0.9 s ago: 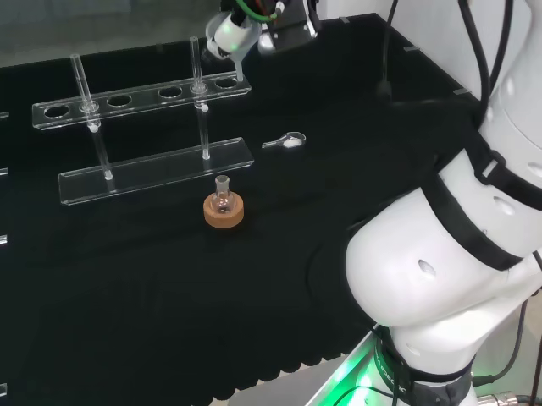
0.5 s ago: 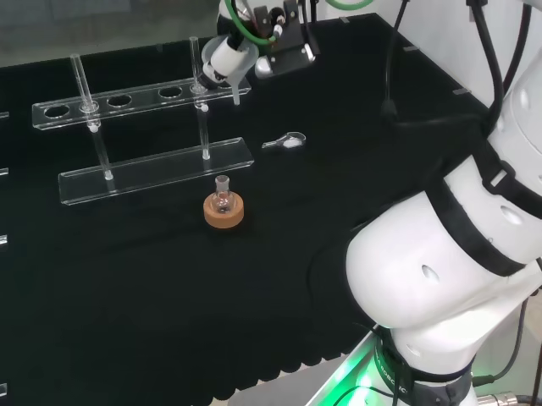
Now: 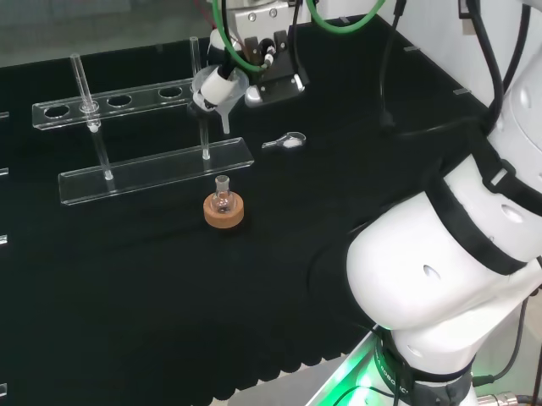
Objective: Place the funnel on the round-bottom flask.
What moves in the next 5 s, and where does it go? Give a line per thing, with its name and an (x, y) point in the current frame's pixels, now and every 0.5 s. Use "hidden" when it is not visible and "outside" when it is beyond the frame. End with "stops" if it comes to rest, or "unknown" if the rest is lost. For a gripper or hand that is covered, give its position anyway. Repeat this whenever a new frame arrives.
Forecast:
translucent plastic funnel: (221, 96) (217, 125) (214, 141) (215, 145) (215, 151) (215, 157) (216, 163) (217, 165) stops
robot's hand: (200, 95) (197, 124) (194, 140) (195, 145) (196, 150) (193, 156) (198, 164) (198, 166) (199, 167) (197, 168) (198, 172)

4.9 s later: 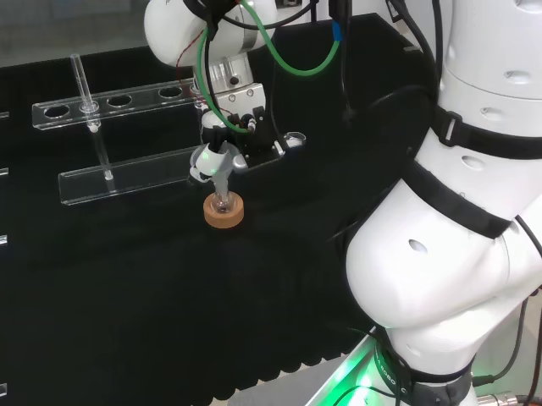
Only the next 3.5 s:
robot's hand: (198, 171) (198, 170) (203, 166) (201, 165) (191, 155) (189, 147) (189, 136) (188, 114)

